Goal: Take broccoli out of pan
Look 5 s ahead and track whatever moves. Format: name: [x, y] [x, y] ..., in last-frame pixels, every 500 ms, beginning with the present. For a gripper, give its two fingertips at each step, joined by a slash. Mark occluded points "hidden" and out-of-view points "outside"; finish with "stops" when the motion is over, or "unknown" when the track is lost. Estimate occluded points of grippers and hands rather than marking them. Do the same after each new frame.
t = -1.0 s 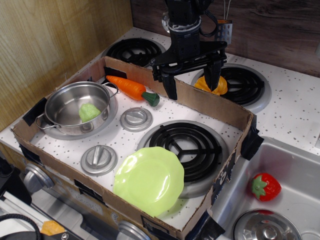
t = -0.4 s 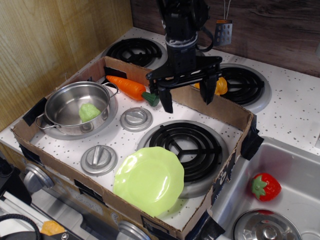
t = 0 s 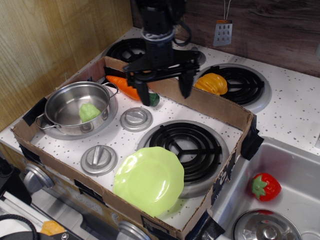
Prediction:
green toy broccoli: [90, 113] [90, 113] [90, 113] [90, 113] [90, 113] [87, 113] [83, 112] [77, 114] [74, 110] [111, 98] [149, 86]
black gripper: [146, 106]/[186, 97] [105, 94]/[145, 94] [68, 96]/[106, 97] [62, 106]/[101, 109] [59, 113]/[98, 116] [59, 110]/[95, 114] [60, 112]/[95, 115] [64, 116]/[90, 118] [61, 111]/[86, 114] [98, 100]/[125, 102] [134, 89]/[163, 90]

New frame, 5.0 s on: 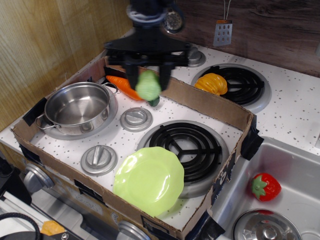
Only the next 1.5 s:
green toy broccoli: [149, 86] [162, 96] [175, 106] [171, 110]
black gripper: [134, 89]/[163, 90] [149, 99]/[176, 100] [163, 110]/[188, 109] [157, 109]/[195, 108]

